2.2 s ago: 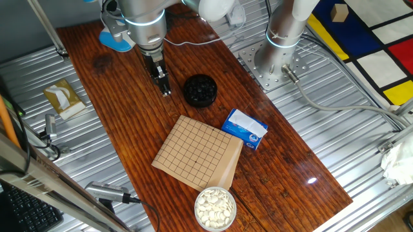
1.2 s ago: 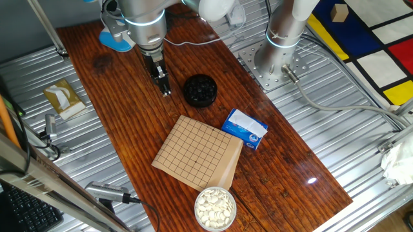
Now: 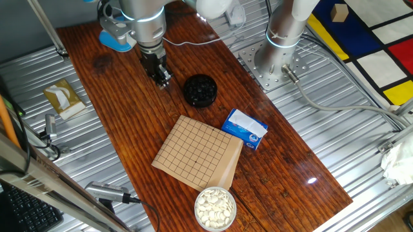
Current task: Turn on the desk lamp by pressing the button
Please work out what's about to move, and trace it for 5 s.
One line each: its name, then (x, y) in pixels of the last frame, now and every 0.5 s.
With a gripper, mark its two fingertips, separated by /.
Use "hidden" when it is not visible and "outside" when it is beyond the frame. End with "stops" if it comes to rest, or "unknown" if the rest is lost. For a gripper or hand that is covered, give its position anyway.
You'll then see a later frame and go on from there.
gripper: (163, 88)/(156, 82) (159, 85)/(159, 85) (159, 85)/(159, 85) (159, 85)/(159, 85) (159, 86)/(159, 86) (161, 87)/(161, 87) (162, 82)/(162, 82) (161, 72)/(161, 72) (155, 63)/(155, 63) stops

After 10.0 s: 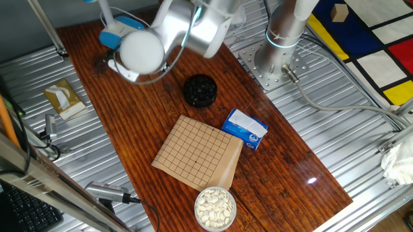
gripper: (156, 60)/(156, 60) (155, 52)/(155, 52) (152, 42)/(152, 42) (149, 40)/(149, 40) (148, 41)/(148, 41) (147, 40)/(147, 40) (143, 40)/(143, 40) stops

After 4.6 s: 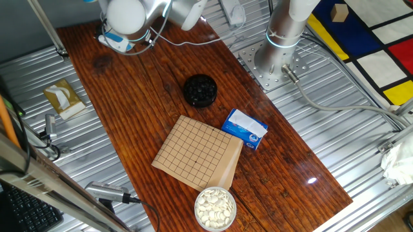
gripper: (142, 41)/(142, 41) (142, 41)/(142, 41) (142, 40)/(142, 40) (142, 40)/(142, 40) (142, 40)/(142, 40) (142, 40)/(142, 40) (142, 38)/(142, 38) (141, 33)/(141, 33) (141, 30)/(141, 30) (139, 29)/(139, 29) (137, 30)/(137, 30)

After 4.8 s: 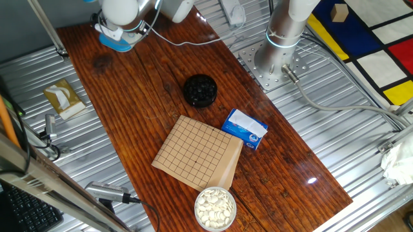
gripper: (138, 29)/(138, 29) (136, 30)/(136, 30) (135, 31)/(135, 31) (133, 31)/(133, 31) (133, 32)/(133, 32) (132, 32)/(132, 32) stops

